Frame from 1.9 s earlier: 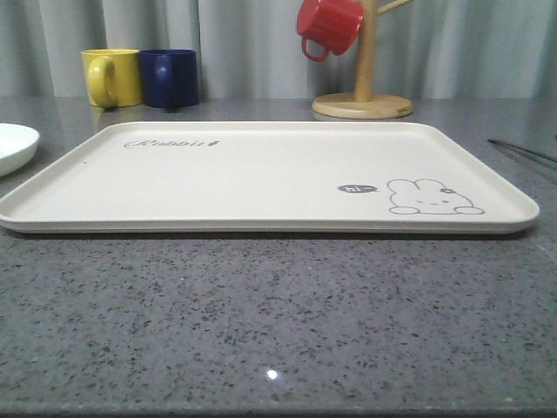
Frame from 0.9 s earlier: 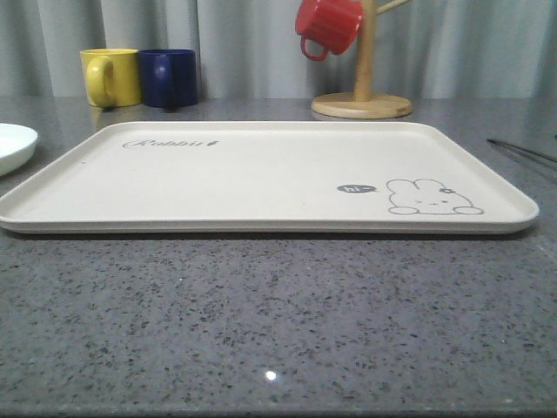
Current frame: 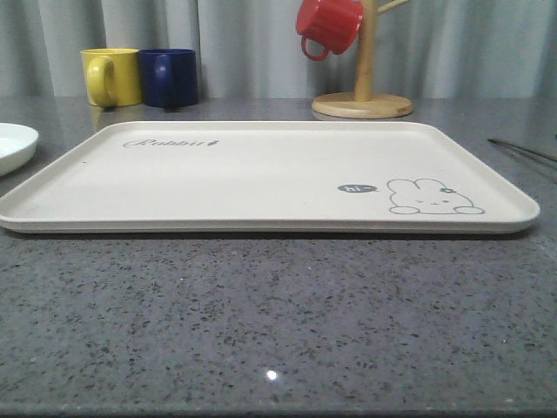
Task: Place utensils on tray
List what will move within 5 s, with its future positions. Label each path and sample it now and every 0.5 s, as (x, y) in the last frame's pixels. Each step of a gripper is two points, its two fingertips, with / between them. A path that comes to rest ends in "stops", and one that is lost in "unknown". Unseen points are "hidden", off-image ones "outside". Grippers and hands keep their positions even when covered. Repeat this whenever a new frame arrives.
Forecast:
white plate: (13, 148) (13, 148) (13, 148) (11, 145) (28, 133) (99, 93) (149, 116) (165, 150) (170, 157) (173, 161) (174, 166)
robot's left gripper: outside outside outside outside outside outside (30, 38)/(31, 38) (19, 29)/(43, 24) outside outside outside

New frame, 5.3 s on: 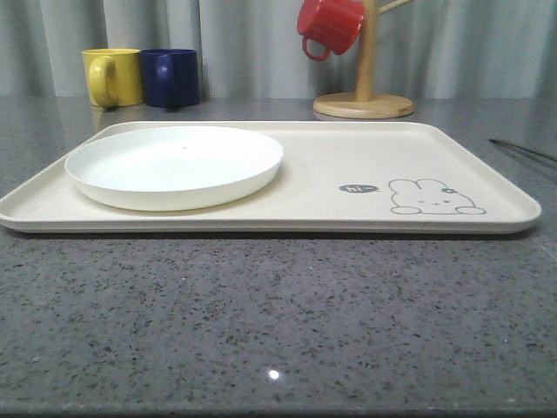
metal fork: (538, 154) (538, 154) (538, 154) (538, 154) (541, 150) (472, 75) (414, 116) (356, 158) (334, 167) stops
robot's right gripper: outside outside outside (532, 154)/outside (541, 151)/(547, 151) (432, 64)/(437, 64) (334, 126)/(339, 128) (326, 146)/(333, 148) (309, 115)/(353, 130) (452, 68)/(503, 63) (551, 70)/outside

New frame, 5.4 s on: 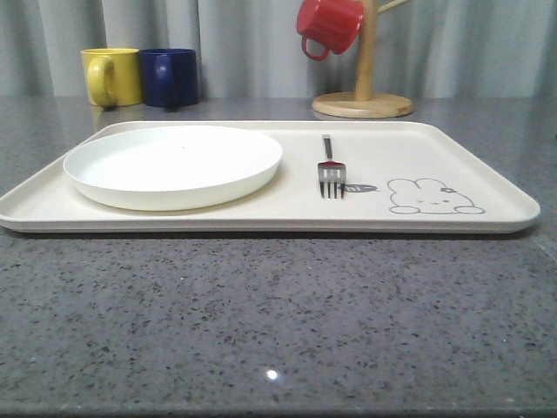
metal chopsticks: hidden hidden (548, 100) (489, 124) (430, 148) (395, 163) stops
robot's right gripper: outside outside outside (429, 101)/(445, 105) (383, 156)/(399, 160) (371, 153)/(411, 164) (465, 60)/(517, 59) outside outside outside outside

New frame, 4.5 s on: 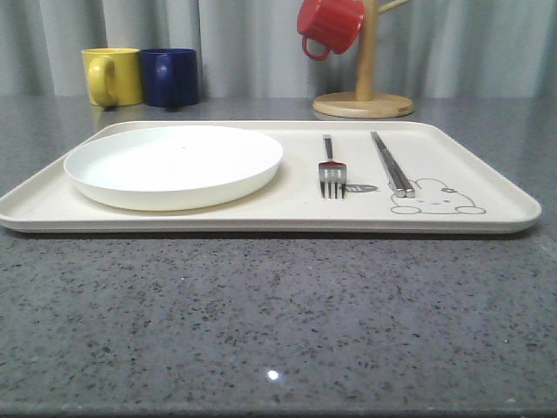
metal spoon: hidden hidden hidden (476, 109) (440, 151) (436, 161) (434, 165) stops
robot's right gripper: outside outside outside (423, 88)/(428, 89) (413, 141)/(418, 143) (402, 141)/(428, 148) (438, 86)/(452, 89) outside outside outside outside

